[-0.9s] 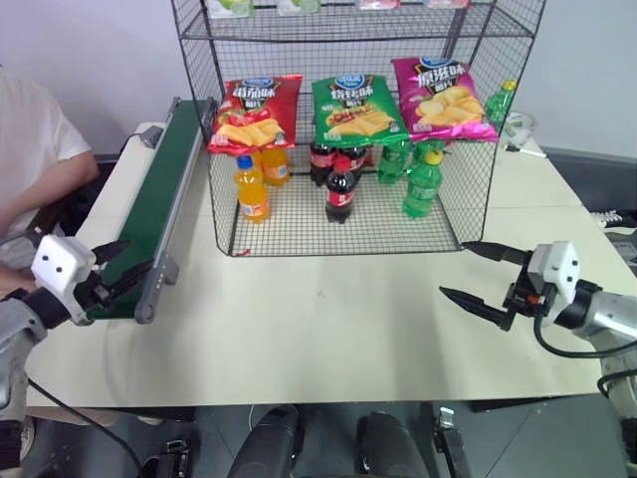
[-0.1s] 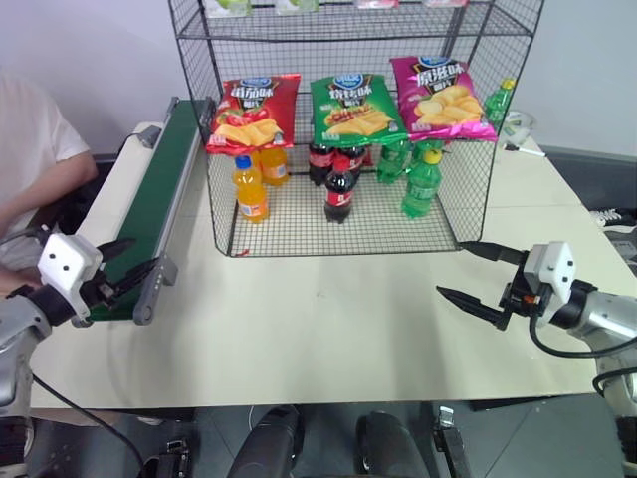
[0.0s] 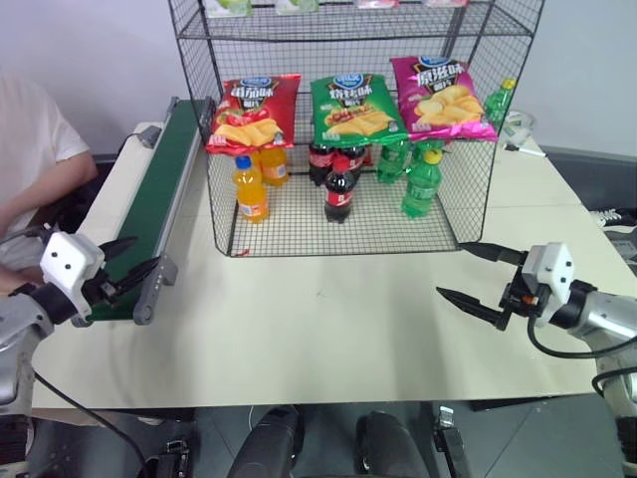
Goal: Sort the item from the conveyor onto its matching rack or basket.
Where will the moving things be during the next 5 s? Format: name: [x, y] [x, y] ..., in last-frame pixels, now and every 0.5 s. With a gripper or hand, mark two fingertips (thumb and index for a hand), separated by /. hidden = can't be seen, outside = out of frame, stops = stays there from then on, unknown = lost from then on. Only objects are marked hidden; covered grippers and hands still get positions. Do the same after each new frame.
red chip bag: [255, 114] [255, 114] [255, 114] [255, 101] [101, 82] [186, 106] [177, 119] [169, 134] [163, 151] [156, 169] [147, 191]
left gripper: [138, 237]/[161, 257] [137, 237]/[161, 256] [139, 240]/[162, 258] [139, 234]/[162, 252] [145, 240]/[168, 258] [146, 246]/[169, 264] [137, 251]/[160, 271] [114, 262]/[137, 282] [84, 280]/[98, 302] [77, 285]/[87, 304] [83, 281]/[90, 301]
right gripper: [458, 245]/[436, 288] [458, 243]/[435, 286] [456, 246]/[433, 289] [455, 241]/[431, 284] [454, 242]/[432, 285] [453, 241]/[431, 284] [442, 239]/[422, 282] [422, 237]/[405, 282] [380, 259]/[373, 308] [368, 269]/[366, 321] [363, 268]/[362, 321]
human hand: outside outside [52, 112]/[72, 123] [236, 108]/[245, 113] [60, 62]/[82, 79] [177, 112]/[187, 124] [123, 118]/[134, 121] outside [8, 237]/[25, 254] [6, 237]/[24, 254] outside

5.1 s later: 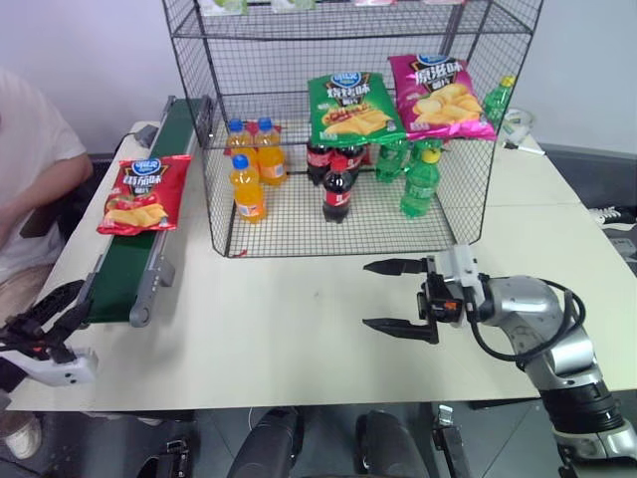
red chip bag: [145, 195] [137, 219] [128, 243] [122, 261] [115, 281] [112, 295] [110, 289] [146, 214] [209, 143] [240, 114] [242, 114]
left gripper: [85, 280]/[92, 301] [89, 283]/[98, 303] [93, 285]/[104, 305] [96, 294]/[109, 313] [93, 317]/[110, 334] [86, 296]/[99, 318] [102, 298]/[102, 306] [135, 208]/[136, 216] [194, 135]/[195, 143] [228, 105]/[229, 113] [236, 121]/[237, 127]
right gripper: [362, 268]/[361, 321] [363, 266]/[361, 318] [365, 264]/[361, 315] [367, 259]/[362, 310] [376, 255]/[370, 303] [380, 249]/[374, 297] [381, 248]/[373, 296] [390, 227]/[374, 273] [400, 200]/[373, 242] [398, 193]/[366, 233] [396, 193]/[364, 233]

